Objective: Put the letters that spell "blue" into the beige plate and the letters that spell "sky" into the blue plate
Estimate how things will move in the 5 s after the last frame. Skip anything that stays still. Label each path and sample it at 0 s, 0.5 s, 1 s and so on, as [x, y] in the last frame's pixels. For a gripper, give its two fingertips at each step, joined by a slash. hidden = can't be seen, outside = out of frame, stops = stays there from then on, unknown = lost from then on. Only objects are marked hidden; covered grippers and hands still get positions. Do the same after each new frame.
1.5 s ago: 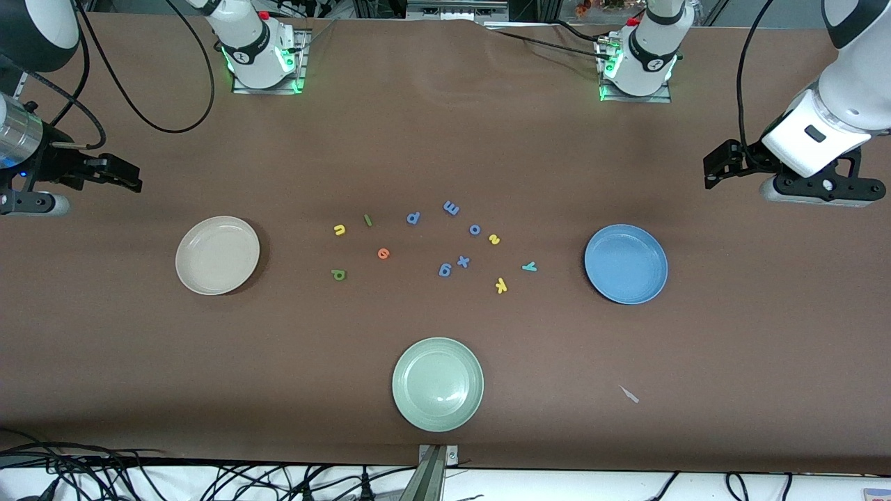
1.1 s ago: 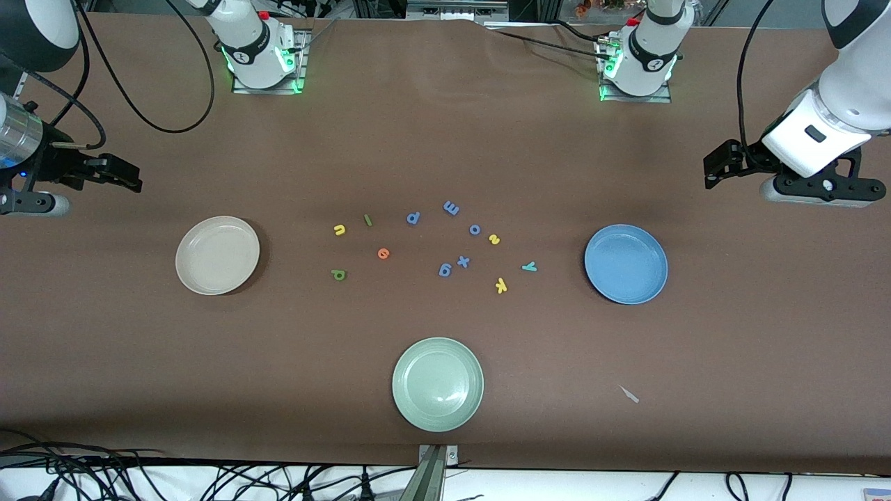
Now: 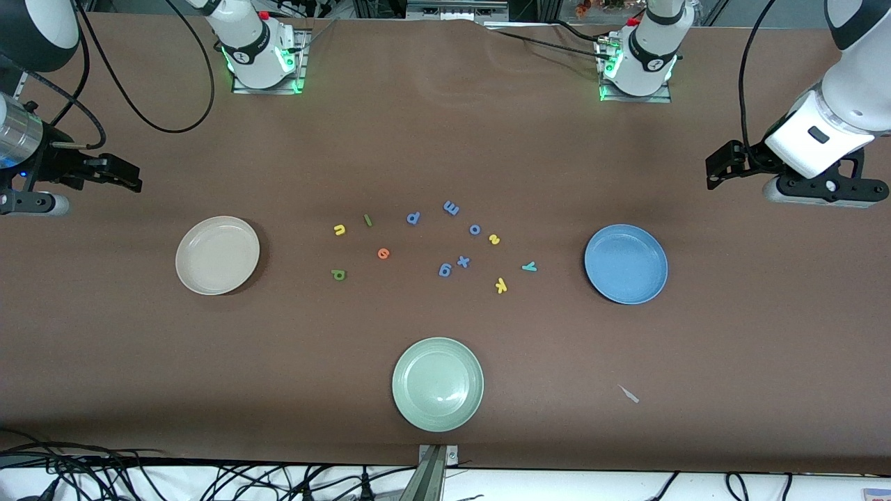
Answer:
robot's left gripper: [710, 185]/[766, 189] [712, 186]/[768, 189] [721, 187]/[775, 190] [719, 189]/[773, 191] [716, 189]/[771, 191] [697, 198]/[749, 201] [605, 246]/[649, 249] [513, 263]/[552, 255] [496, 263]/[532, 255] [489, 275]/[525, 268] [488, 274]/[525, 270]
robot's right gripper: [86, 186]/[138, 188] [86, 186]/[138, 188] [88, 187]/[141, 189] [108, 196]/[158, 197] [158, 207]/[202, 220] [256, 217]/[289, 243] [311, 215]/[334, 244] [323, 216]/[344, 243] [331, 220]/[350, 246] [337, 228]/[348, 243] [342, 235]/[347, 242]

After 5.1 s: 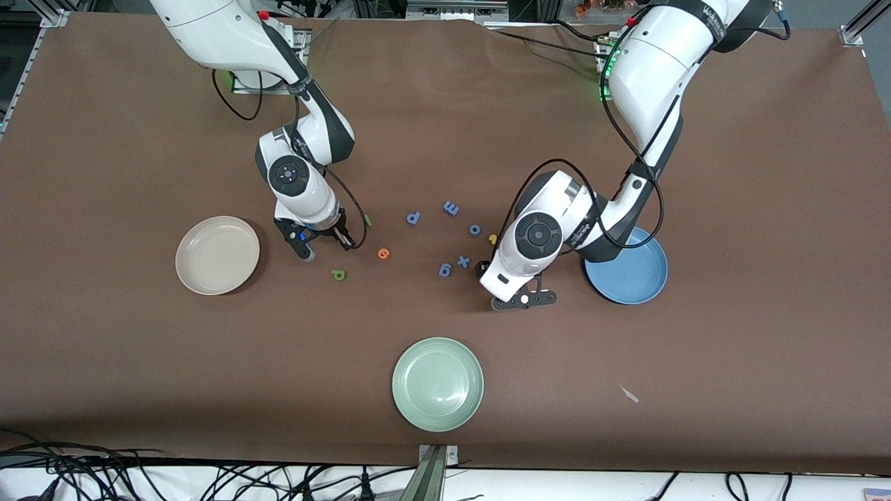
robot's left gripper: [488, 274]/[525, 270] [489, 283]/[524, 280] [488, 287]/[521, 285] [491, 284]/[513, 283] [492, 284]/[513, 282] [498, 285]/[507, 285] [538, 273]/[548, 272] [594, 267]/[604, 265] [599, 266]/[623, 264] [550, 264]/[589, 257] [522, 273]/[552, 251]
robot's right gripper: [342, 235]/[347, 242] [322, 231]/[329, 237] [269, 245]/[278, 249] [223, 252]/[233, 254] [206, 261]/[233, 266] [247, 260]/[285, 268] [281, 262]/[318, 270] [290, 263]/[327, 269] [301, 268]/[337, 273] [314, 271]/[350, 276] [317, 270]/[352, 273]

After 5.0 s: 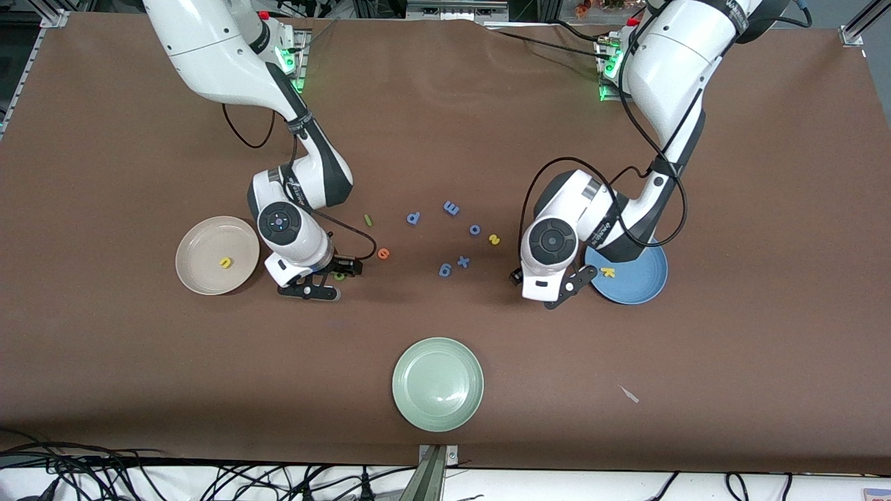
green letter b: [338, 274] [338, 274] [338, 274] [338, 274] [286, 274] hidden hidden hidden [210, 241] stops
robot's left gripper: [523, 274]/[552, 251] [524, 288]/[538, 255] [522, 286]/[527, 253] [525, 282]/[529, 252] [526, 273]/[528, 261] [530, 277]/[531, 268] [589, 283]/[594, 274] [621, 270]/[629, 262] [595, 278]/[618, 252] [519, 250]/[549, 227] [480, 237]/[508, 216]
robot's right gripper: [317, 270]/[352, 273] [325, 270]/[355, 272] [333, 272]/[349, 273] [333, 272]/[347, 274] [281, 271]/[296, 270] [226, 261]/[240, 258] [224, 255]/[256, 251] [282, 247]/[319, 242] [313, 236]/[349, 231] [328, 226]/[363, 219] [340, 221]/[375, 213]

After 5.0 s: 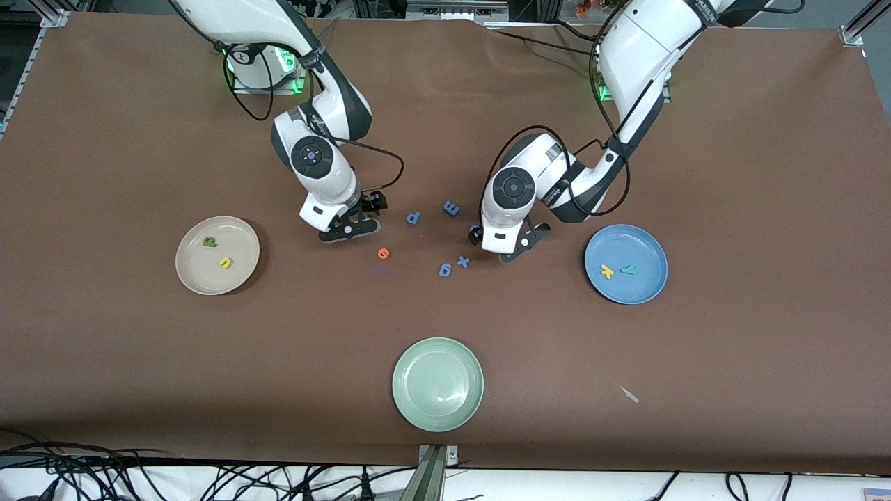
olive green letter l: [368, 218] hidden hidden hidden hidden [297, 246] hidden hidden hidden hidden [251, 257]
robot's left gripper: [480, 237]/[508, 216] [483, 240]/[504, 224] [488, 239]/[502, 229] [492, 240]/[498, 235] [548, 250]/[555, 245] [618, 257]/[626, 253] [624, 264]/[651, 253] [658, 245]/[708, 235] [715, 195]/[772, 194] [694, 197]/[748, 198] [697, 195]/[750, 196]
robot's right gripper: [341, 220]/[376, 213] [349, 218]/[373, 213] [356, 218]/[376, 213] [364, 217]/[369, 215] [351, 224]/[355, 223] [288, 244]/[292, 244] [239, 248]/[243, 248] [222, 250]/[229, 250] [207, 255]/[243, 258] [256, 247]/[294, 254] [309, 237]/[345, 249]

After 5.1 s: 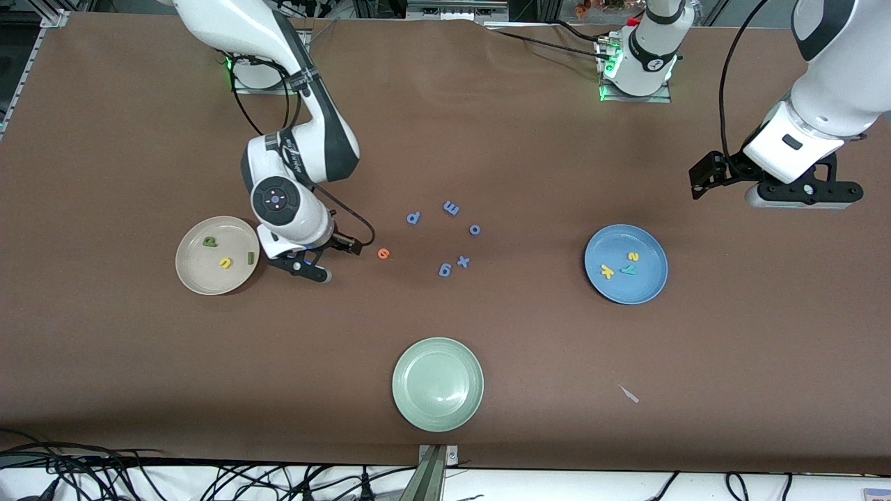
robot's right gripper: [316, 237]/[351, 249] [348, 244]/[382, 257] [362, 254]/[395, 267] [369, 255]/[399, 266] [380, 259]/[392, 263] [384, 260]/[389, 262] [382, 259]/[390, 261] [377, 249]/[407, 258] [374, 244]/[406, 254] [380, 245]/[403, 253] [384, 249]/[400, 254]

